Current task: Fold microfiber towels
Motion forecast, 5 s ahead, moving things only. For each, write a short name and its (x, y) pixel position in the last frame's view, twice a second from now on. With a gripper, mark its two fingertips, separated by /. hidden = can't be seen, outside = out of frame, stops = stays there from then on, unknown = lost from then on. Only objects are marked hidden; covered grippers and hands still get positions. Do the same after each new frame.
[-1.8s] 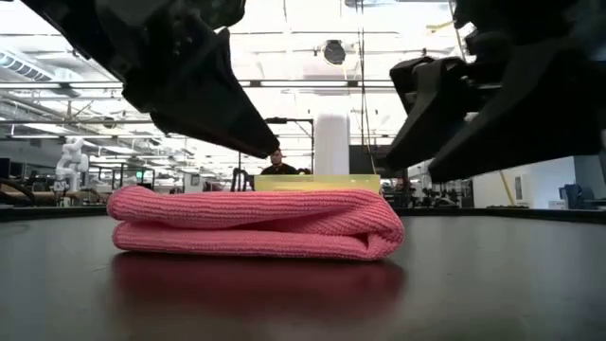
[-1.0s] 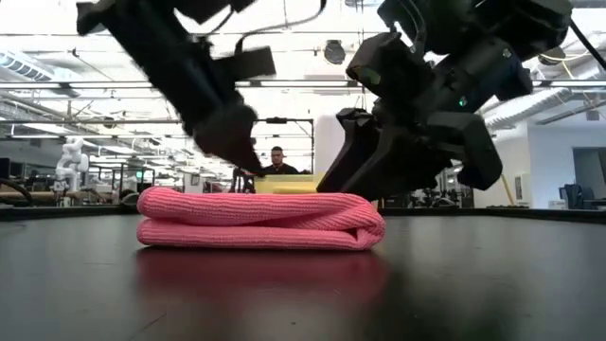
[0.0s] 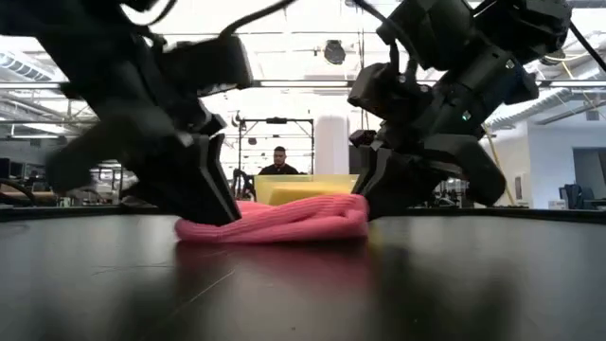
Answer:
pink microfiber towel: (276, 221) (291, 220) (305, 220) (312, 222) (313, 222) (322, 220) (326, 220) (327, 220) (328, 220) (329, 223) (323, 215)
left gripper: (227, 224)/(240, 219) (229, 206)/(239, 202) (231, 188)/(238, 185) (236, 225)/(249, 219) (249, 198)/(260, 190) (241, 199)/(249, 192) (252, 190)/(259, 186) (254, 198)/(261, 194) (258, 209)/(262, 208) (270, 223)/(258, 231) (270, 198)/(259, 207)
right gripper: (360, 219)/(349, 205) (367, 196)/(351, 187) (375, 172)/(352, 170) (396, 223)/(388, 218) (375, 164)/(369, 159) (351, 198)/(345, 195) (341, 182)/(336, 178) (342, 198)/(337, 195) (343, 215)/(337, 212) (345, 215)/(340, 212) (351, 207)/(345, 203)

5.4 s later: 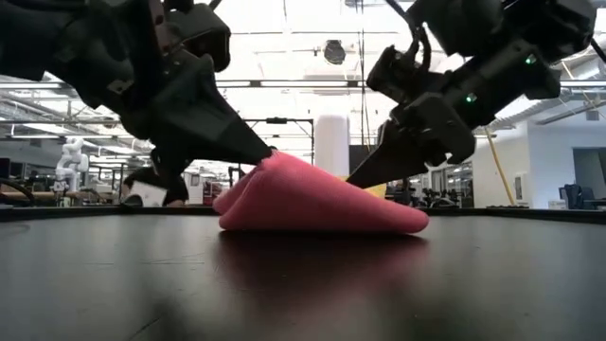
pink microfiber towel: (312, 200) (310, 212) (312, 222) (329, 223) (340, 219) (343, 208) (347, 196) (352, 186) (341, 189) (345, 190) (354, 185)
left gripper: (271, 153)/(264, 162) (276, 136)/(267, 159) (278, 127)/(269, 157) (269, 149)/(262, 163) (261, 170)/(256, 175) (256, 190)/(251, 198) (254, 205)/(248, 215) (264, 202)/(258, 206) (263, 199)/(258, 204) (253, 189)/(248, 196) (266, 220)/(259, 227)
right gripper: (349, 189)/(345, 184) (359, 192)/(354, 187) (369, 192)/(363, 186) (378, 177)/(371, 171) (383, 171)/(376, 163) (382, 178)/(379, 164) (376, 177)/(377, 160) (355, 153)/(357, 139) (340, 158)/(343, 145) (351, 161)/(352, 148) (342, 155)/(344, 143)

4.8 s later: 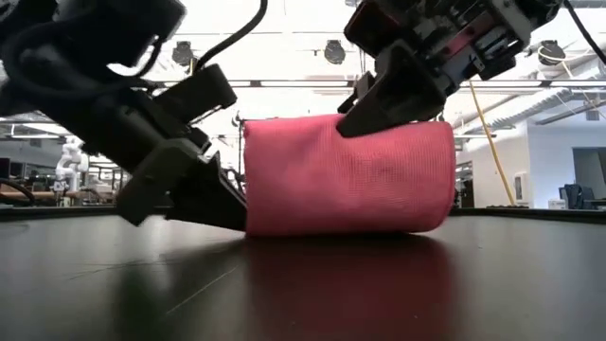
pink microfiber towel: (347, 176) (363, 198) (363, 194) (370, 186) (380, 189) (389, 201) (385, 200) (379, 201) (377, 205) (377, 208) (376, 210)
left gripper: (262, 224)/(256, 231) (271, 214)/(265, 220) (272, 170)/(268, 172) (294, 204)/(288, 209) (308, 217)/(301, 224) (311, 176)/(306, 183) (316, 142)/(311, 149) (313, 166)/(308, 172) (304, 177)/(299, 183) (302, 172)/(297, 178) (300, 167)/(295, 173)
right gripper: (340, 132)/(343, 120) (345, 189)/(345, 177) (345, 176)/(347, 164) (343, 160)/(346, 150) (352, 168)/(354, 159) (368, 193)/(365, 186) (364, 190)/(361, 182) (359, 179)/(357, 172) (365, 169)/(361, 164) (376, 168)/(372, 163) (388, 167)/(383, 162)

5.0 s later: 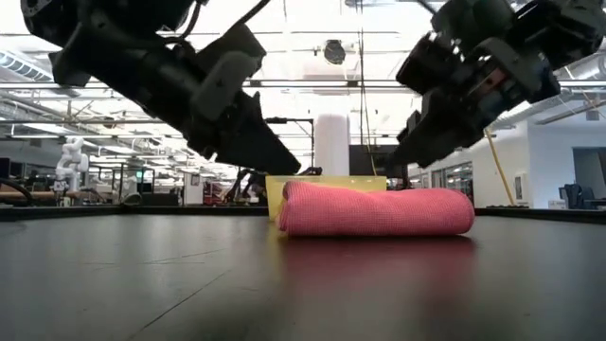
pink microfiber towel: (376, 210) (372, 210) (368, 211) (365, 213) (365, 211) (334, 116) (332, 154) (331, 169) (331, 177) stops
left gripper: (300, 167)/(295, 173) (311, 188)/(305, 194) (311, 196)/(303, 203) (313, 198)/(305, 205) (303, 185)/(294, 192) (231, 143)/(224, 149) (220, 132)/(214, 137) stops
right gripper: (388, 167)/(383, 162) (382, 154)/(376, 149) (381, 194)/(361, 171) (378, 228)/(357, 195) (376, 228)/(372, 203) (333, 100)/(346, 86) (330, 143)/(339, 135) (328, 163)/(335, 155) (330, 176)/(332, 169) (323, 154)/(320, 150) (315, 159)/(312, 154)

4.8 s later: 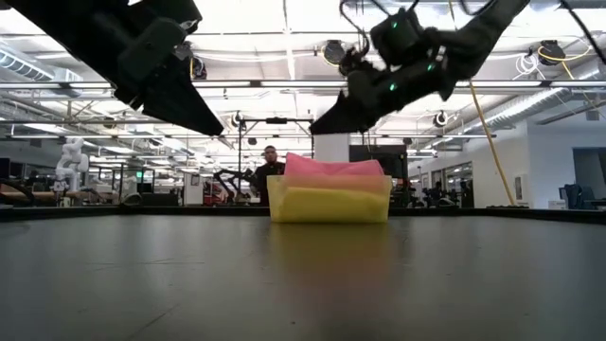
left gripper: (223, 130)/(218, 136) (224, 132)/(219, 138) (225, 132)/(219, 138) (227, 129)/(221, 135) (232, 117)/(226, 124) (238, 105)/(232, 111) (222, 102)/(217, 108) (191, 105)/(186, 111) (160, 109)/(156, 114) (147, 114)/(143, 120) (151, 106)/(147, 112)
right gripper: (312, 133)/(310, 128) (316, 179)/(312, 175) (318, 164)/(315, 160) (360, 174)/(356, 170) (395, 99)/(391, 94) (443, 98)/(439, 93) (467, 116)/(463, 111) (469, 113)/(466, 108) (471, 111)/(468, 105) (471, 91)/(468, 85) (470, 83)/(467, 77)

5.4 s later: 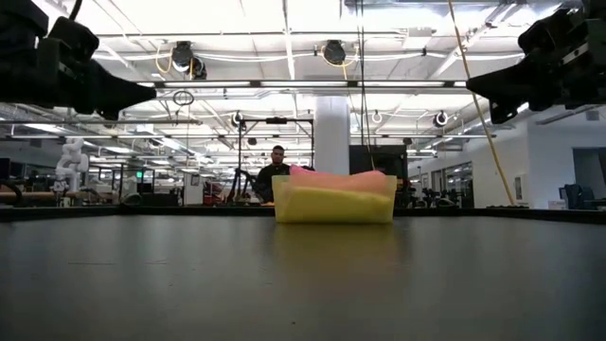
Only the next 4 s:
left gripper: (156, 91)/(153, 98) (160, 108)/(156, 114) stops
right gripper: (469, 89)/(466, 83) (469, 89)/(466, 83) (483, 68)/(479, 63) (472, 83)/(469, 77) (479, 79)/(475, 73) stops

